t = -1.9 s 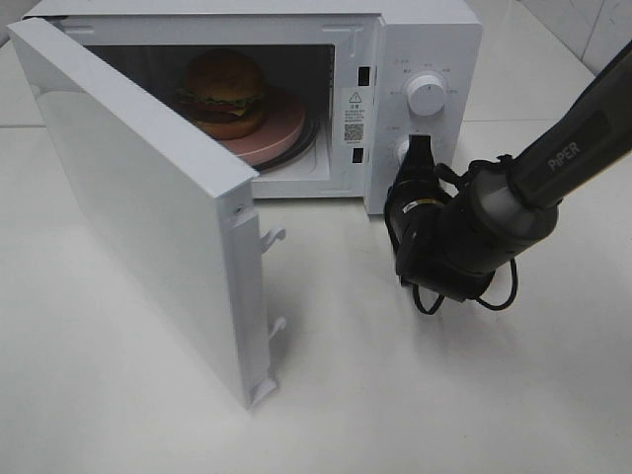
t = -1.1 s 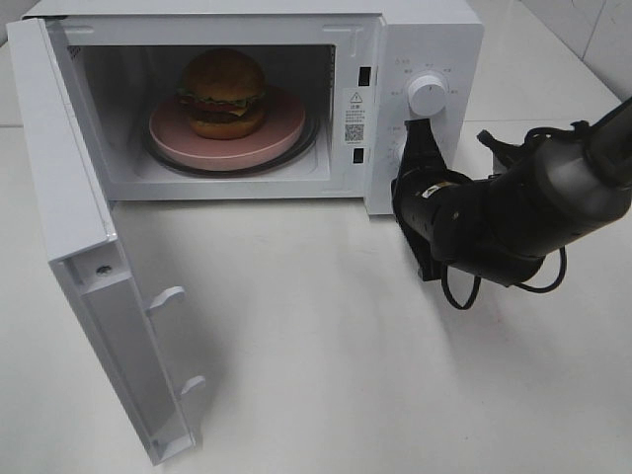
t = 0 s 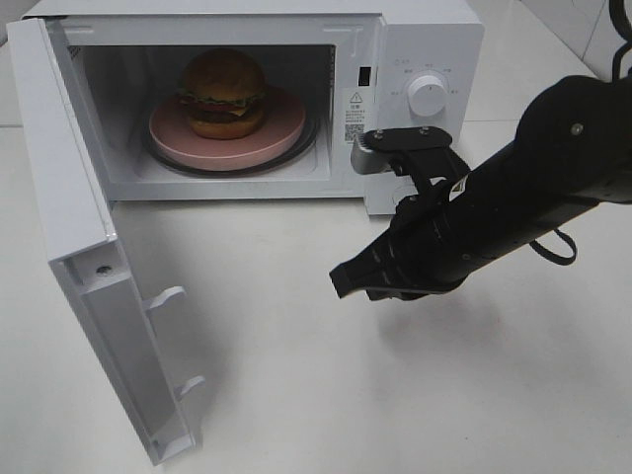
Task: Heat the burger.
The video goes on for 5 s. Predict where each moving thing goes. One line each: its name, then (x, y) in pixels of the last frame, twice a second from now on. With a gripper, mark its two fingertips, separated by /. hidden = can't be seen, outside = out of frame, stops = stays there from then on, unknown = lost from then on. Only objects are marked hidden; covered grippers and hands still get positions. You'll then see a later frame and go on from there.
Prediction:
right gripper: (387, 294)/(375, 293) (412, 237)/(418, 261) (421, 193)/(439, 235) (387, 183)/(399, 225) (354, 173)/(359, 216) (315, 160)/(319, 202) (279, 148)/(283, 189) (263, 149)/(267, 191) (254, 149)/(257, 191) (252, 148)/(255, 187) (253, 151)/(255, 178)

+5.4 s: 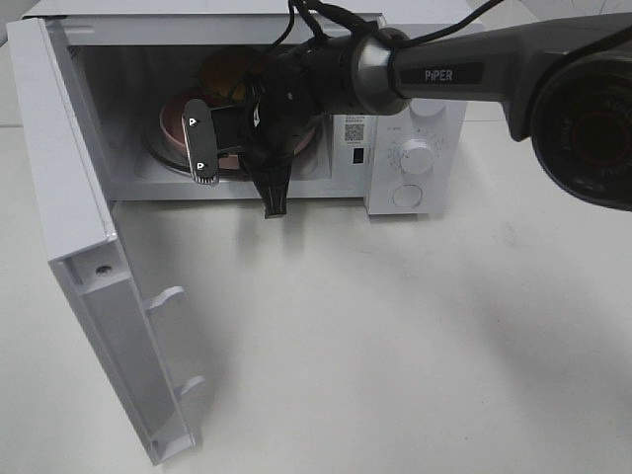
pink plate: (239, 126) (237, 132) (235, 140) (238, 156) (261, 171) (292, 186) (349, 204) (423, 216) (495, 210) (563, 192) (630, 173)
burger: (237, 91) (236, 94) (230, 98) (232, 115) (252, 127) (279, 139) (333, 151) (407, 152) hidden hidden hidden
right gripper: (254, 156)/(255, 169) (255, 161)/(256, 174) (257, 171)/(258, 184) (269, 191)/(272, 204) (293, 210)/(296, 224) (325, 231)/(329, 246) (382, 262)/(387, 280) (458, 282)/(467, 305) outside outside outside

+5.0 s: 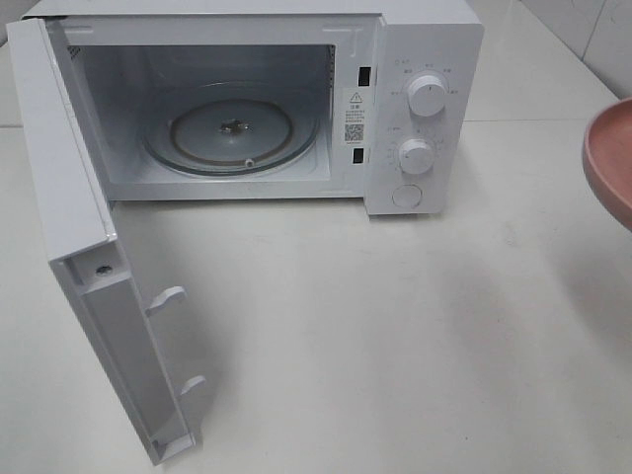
pink plate: (630, 173) (630, 250) (630, 298) (630, 326) (630, 341) stops
right gripper: outside outside (630, 346)/(630, 359) (616, 369)/(614, 382) (611, 384)/(604, 407) (592, 326)/(571, 358) outside outside outside outside outside

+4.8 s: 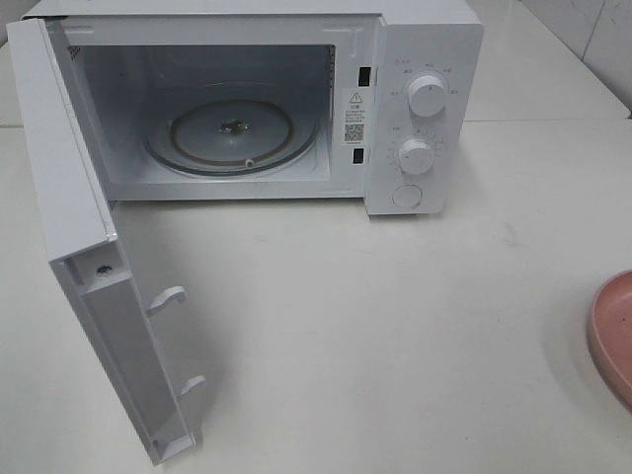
white microwave door: (97, 240) (97, 240) (97, 240) (97, 240) (97, 240) (97, 240) (97, 240) (97, 240) (103, 238) (143, 219) (205, 163)
left gripper: outside outside outside outside outside outside outside outside outside (84, 166)/(87, 176) (163, 117)/(168, 125)

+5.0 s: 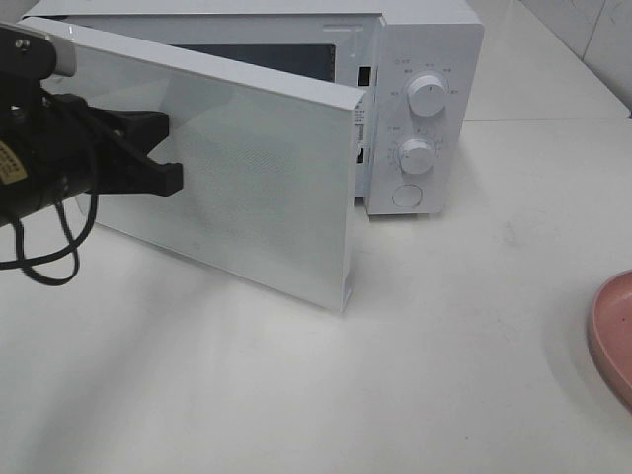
white microwave door: (205, 163) (206, 125) (204, 120) stops
left gripper: (163, 117)/(168, 125) (237, 96)/(244, 102) (310, 94)/(317, 100) (325, 96)/(332, 101) (335, 116)/(343, 121) (307, 284)/(318, 279) (174, 252)/(185, 244) outside outside outside outside

